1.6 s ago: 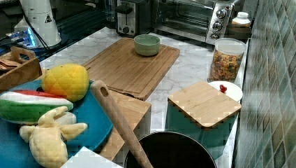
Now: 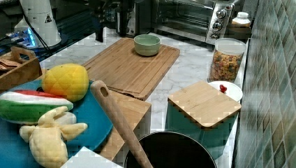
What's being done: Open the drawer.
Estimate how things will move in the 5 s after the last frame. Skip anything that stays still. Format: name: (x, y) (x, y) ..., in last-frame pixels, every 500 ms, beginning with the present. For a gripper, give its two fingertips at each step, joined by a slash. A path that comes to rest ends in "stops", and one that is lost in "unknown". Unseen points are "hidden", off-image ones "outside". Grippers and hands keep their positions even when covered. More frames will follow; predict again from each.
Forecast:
wooden drawer with black handle: (69, 116) (69, 116) (69, 116) (69, 116) (69, 116) (69, 116) (72, 113) (79, 107) (86, 100) (100, 86) (109, 77)
black robot gripper: (99, 41)/(123, 36) (93, 52)/(118, 45) (87, 62)/(113, 55) (88, 71)/(113, 68) (93, 81)/(115, 83) (90, 84)/(111, 87) (92, 84)/(112, 87) (102, 78)/(122, 81) (112, 73)/(133, 75) (123, 61)/(139, 64) (129, 54)/(143, 57)

